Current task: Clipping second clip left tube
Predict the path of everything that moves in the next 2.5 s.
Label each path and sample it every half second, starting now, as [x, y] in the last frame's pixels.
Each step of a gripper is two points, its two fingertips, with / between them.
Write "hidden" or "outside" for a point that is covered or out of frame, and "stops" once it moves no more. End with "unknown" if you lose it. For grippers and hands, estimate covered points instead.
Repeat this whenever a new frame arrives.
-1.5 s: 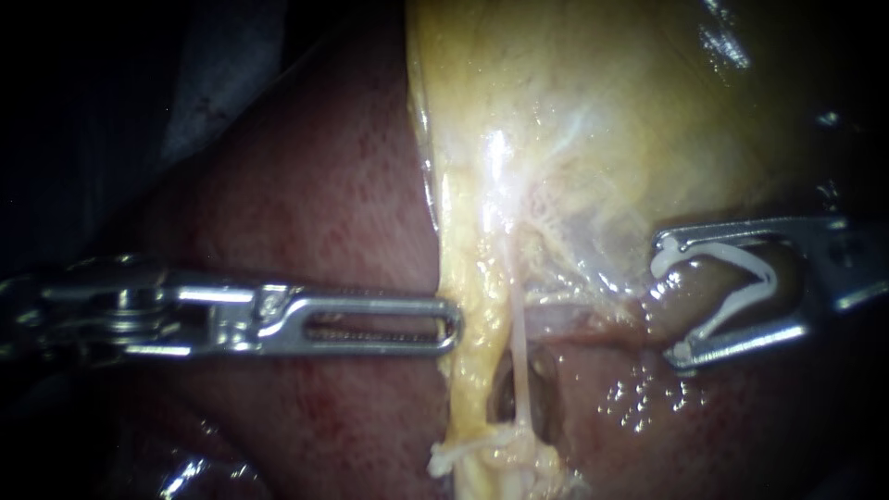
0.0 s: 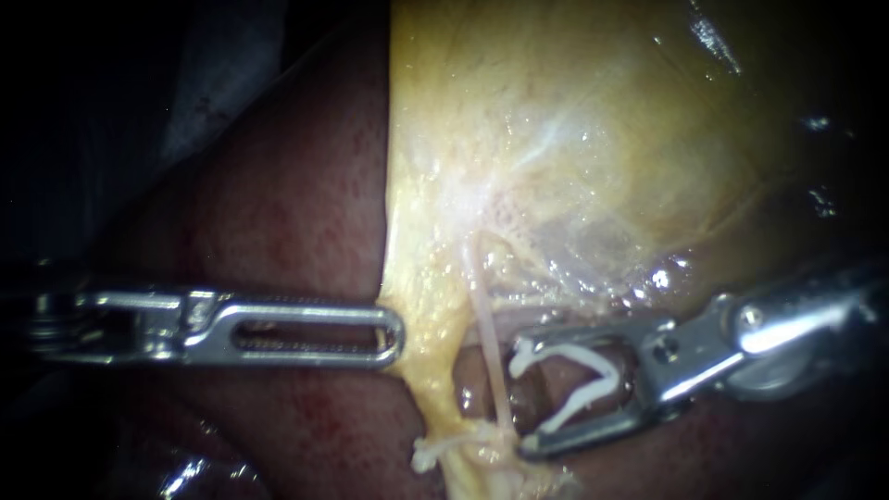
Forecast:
white surgical clip: [567, 389] [505, 411] [469, 431] [442, 444] [431, 437] [424, 439]
right gripper: [518, 339]/[522, 451] [466, 370]/[464, 471] [430, 395]/[433, 485] [403, 413]/[410, 495] [395, 406]/[397, 489] [386, 424]/[386, 473]

